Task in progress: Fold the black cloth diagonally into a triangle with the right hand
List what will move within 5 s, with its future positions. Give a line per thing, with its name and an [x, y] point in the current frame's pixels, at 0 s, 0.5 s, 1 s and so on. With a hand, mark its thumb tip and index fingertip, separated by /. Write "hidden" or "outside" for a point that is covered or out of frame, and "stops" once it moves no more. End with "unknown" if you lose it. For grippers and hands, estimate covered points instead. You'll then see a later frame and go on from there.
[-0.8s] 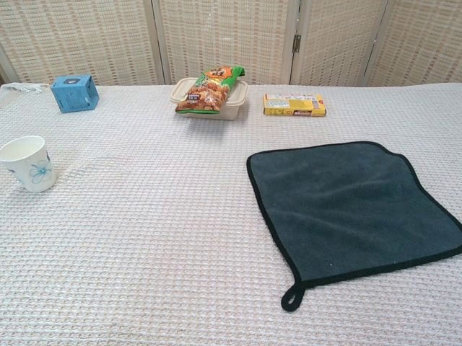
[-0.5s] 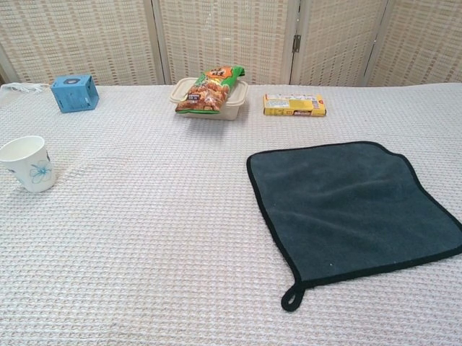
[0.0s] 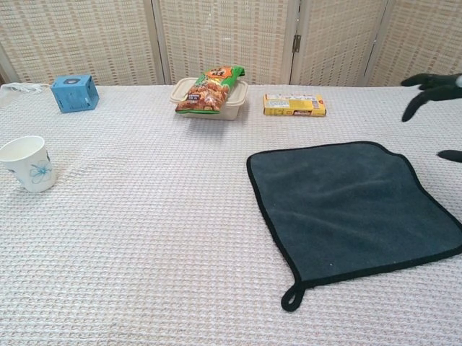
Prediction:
black cloth with yellow underside: [349, 209] [349, 209] [349, 209] [349, 209] [350, 208] [352, 209] [367, 218] [378, 223] [383, 223] stops
right robot hand: [438, 154]/[404, 120] [318, 163]/[298, 142] [270, 165]/[255, 149] [262, 164]/[253, 155] [265, 159]/[258, 151] [282, 158]/[277, 151] [378, 194]/[371, 187] [437, 218]/[430, 212] [456, 227]/[451, 223] outside outside

